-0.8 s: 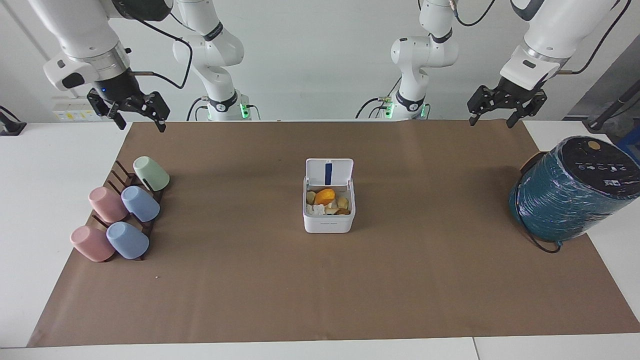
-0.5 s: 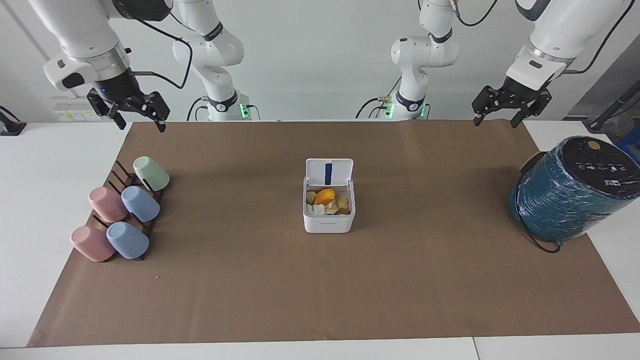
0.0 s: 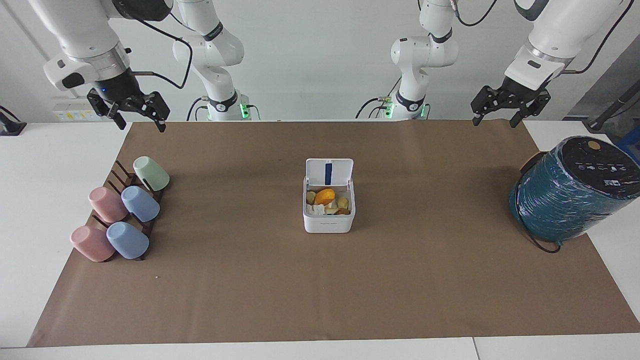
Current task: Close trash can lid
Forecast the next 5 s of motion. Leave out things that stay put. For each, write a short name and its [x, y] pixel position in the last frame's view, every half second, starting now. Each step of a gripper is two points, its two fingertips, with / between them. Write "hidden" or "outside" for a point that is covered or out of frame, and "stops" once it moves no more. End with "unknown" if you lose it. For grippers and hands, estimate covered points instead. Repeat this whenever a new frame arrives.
white trash can lid: [329, 172] [329, 172] [329, 172] [329, 172] [329, 172] [329, 174] [329, 181] [329, 191] stops
robot's left gripper: [474, 123]/[509, 124] [446, 130]/[469, 133] [408, 131]/[409, 132] [365, 132]/[365, 132] [337, 146]/[337, 146] [327, 160]/[327, 160] [329, 181]/[329, 181] [333, 210]/[333, 210] [331, 213]/[332, 214] [333, 206]/[334, 206] [365, 187]/[369, 188]

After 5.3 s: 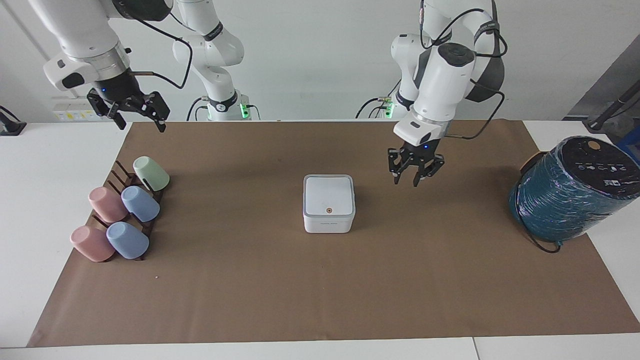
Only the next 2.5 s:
robot's left gripper: [395, 183]/[410, 185] [447, 164]/[481, 166] [480, 133]/[516, 135] [488, 120]/[523, 122] [484, 115]/[519, 118] [482, 117]/[517, 119]

